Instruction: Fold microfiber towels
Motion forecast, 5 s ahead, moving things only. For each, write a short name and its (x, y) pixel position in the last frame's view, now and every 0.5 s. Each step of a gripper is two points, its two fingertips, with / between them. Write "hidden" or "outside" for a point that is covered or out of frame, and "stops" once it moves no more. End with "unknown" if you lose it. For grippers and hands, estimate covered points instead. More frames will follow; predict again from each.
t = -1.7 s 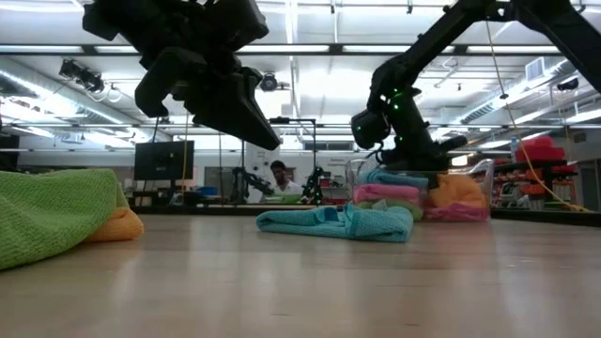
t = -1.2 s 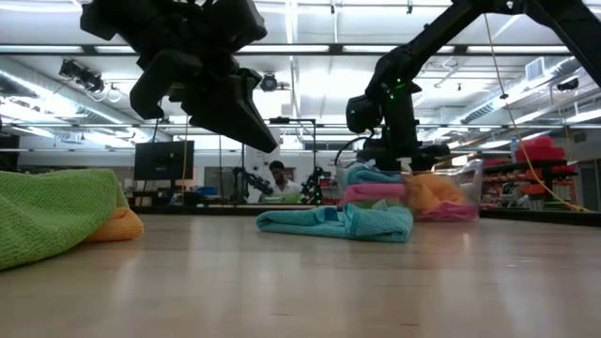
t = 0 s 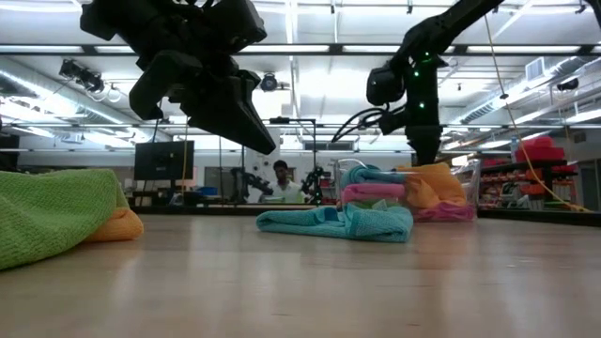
folded orange towel: (432, 186) (432, 187) (433, 189) (435, 191) (443, 198) stops
robot's left gripper: (273, 150)/(271, 151) (266, 155)/(266, 156) (267, 152)/(267, 152) (270, 150)/(269, 150) (273, 146)/(272, 146) (275, 137)/(273, 137) (278, 130)/(276, 130) (284, 170)/(279, 175) (294, 196)/(290, 204) (291, 221)/(288, 230) (291, 222)/(288, 229)
robot's right gripper: (426, 175)/(426, 171) (416, 178)/(413, 179) (422, 151)/(415, 150) (410, 181)/(401, 178) (422, 205)/(410, 201) (414, 173)/(405, 172) (426, 159)/(421, 161) (398, 133)/(391, 141) (340, 126)/(334, 133) (358, 186)/(357, 182) (346, 191)/(350, 187)

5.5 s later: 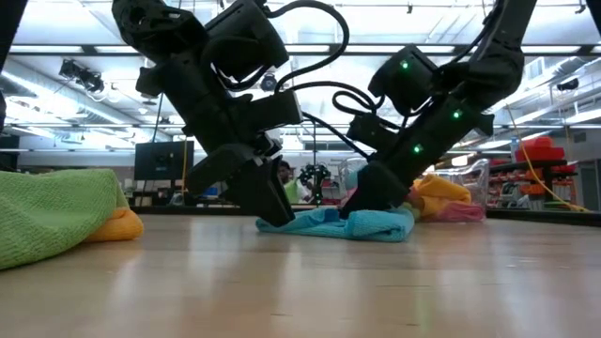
blue microfiber towel: (340, 223) (341, 223) (342, 223) (346, 220) (350, 220) (359, 222) (368, 224) (377, 226) stops
robot's left gripper: (291, 222)/(288, 229) (291, 222)/(288, 229) (291, 222)/(288, 229) (288, 224)/(285, 230) (288, 224)/(285, 231) (287, 225)/(284, 231) (286, 225)/(283, 232) (285, 226)/(282, 232) (295, 216)/(292, 223) (299, 201)/(291, 209) (270, 208)/(244, 229)
robot's right gripper: (339, 219)/(344, 212) (343, 218)/(346, 214) (345, 218)/(346, 217) (350, 201)/(351, 200) (377, 205)/(377, 203) (427, 219)/(425, 217) (451, 214)/(449, 212) (502, 194)/(499, 193) (498, 170)/(484, 175) (434, 155)/(430, 157) (423, 148)/(420, 155)

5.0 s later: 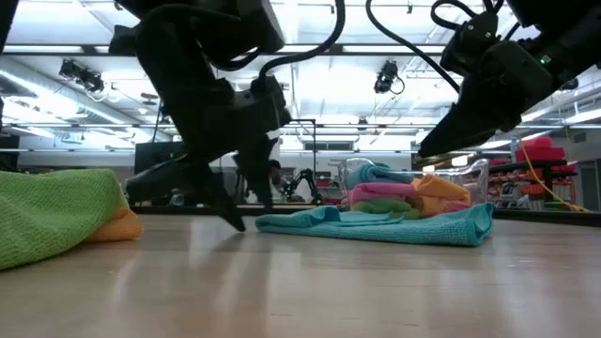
blue microfiber towel: (377, 226) (377, 226) (378, 225) (371, 225) (340, 226) (326, 227) stops
robot's left gripper: (270, 208)/(244, 229) (274, 215)/(257, 230) (264, 222)/(260, 226) (261, 210)/(259, 211) (215, 220)/(213, 222) (206, 222)/(204, 223) (207, 222)/(205, 223) (219, 214)/(202, 227) (270, 181)/(251, 200) stops
robot's right gripper: (423, 148)/(420, 155) (421, 147)/(419, 153) (419, 148)/(418, 154) (407, 183)/(410, 184) (346, 175)/(349, 178) (305, 193)/(312, 194) (304, 188)/(308, 189) (322, 174)/(320, 173) (356, 179)/(350, 176) (349, 204)/(339, 192) (348, 217)/(340, 208)

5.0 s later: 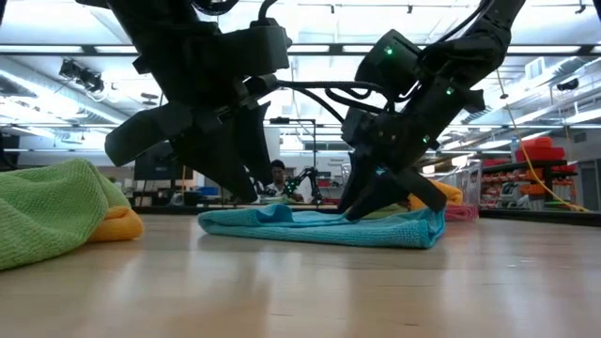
robot's left gripper: (269, 183)/(253, 200) (269, 183)/(254, 199) (261, 181)/(244, 197) (258, 175)/(242, 188) (256, 177)/(240, 191) stops
robot's right gripper: (348, 217)/(340, 208) (343, 215)/(340, 211) (343, 207)/(343, 207) (363, 199)/(363, 199) (367, 209)/(366, 209) (381, 216)/(369, 207) (369, 211)/(353, 196) (367, 212)/(353, 202) (360, 225)/(348, 216) (358, 224)/(354, 221) (359, 213)/(355, 211)

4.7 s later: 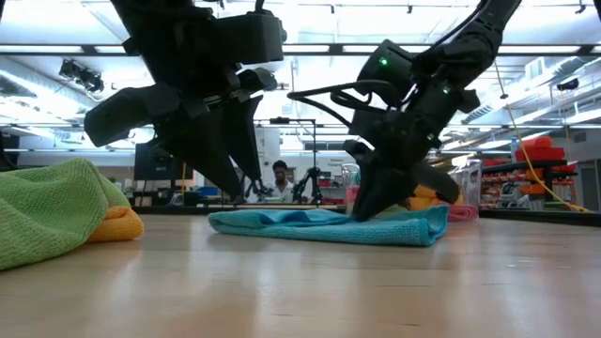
blue microfiber towel: (332, 226) (334, 226) (335, 226) (336, 226) (340, 224) (346, 224) (352, 224) (358, 224) stops
robot's left gripper: (256, 179)/(238, 194) (258, 178)/(239, 193) (258, 178)/(240, 194) (258, 178)/(240, 194) (257, 178)/(239, 194) (256, 178)/(238, 194) (255, 178)/(236, 194) (256, 177)/(237, 194) (260, 189)/(246, 205) (251, 201)/(245, 215) (246, 219)/(237, 235)
robot's right gripper: (358, 220)/(354, 217) (361, 214)/(357, 211) (365, 216)/(356, 210) (361, 218)/(360, 217) (360, 202)/(360, 202) (376, 207)/(375, 207) (385, 210)/(385, 210) (396, 214)/(387, 211) (426, 204)/(410, 199) (396, 167)/(386, 162) (382, 147)/(375, 143)

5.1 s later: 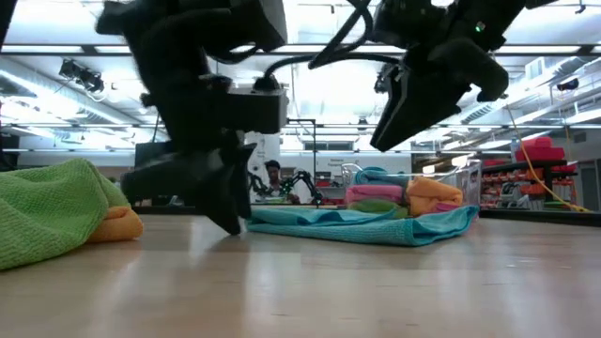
robot's left gripper: (243, 219)/(232, 236) (203, 198)/(188, 209) (252, 185)/(244, 192) (265, 217)/(257, 224) (280, 203)/(274, 208) (294, 230)/(294, 233) (275, 211)/(274, 212) (267, 209)/(265, 211) (270, 206)/(267, 209) (260, 200)/(245, 218) (259, 212)/(248, 228)
robot's right gripper: (381, 148)/(375, 145) (357, 157)/(362, 158) (339, 168)/(347, 168) (345, 224)/(353, 222) (351, 226)/(359, 223) (351, 226)/(359, 224) (352, 227)/(360, 224) (353, 177)/(359, 174) (386, 171)/(385, 167) (361, 182)/(364, 181) (357, 178)/(360, 177)

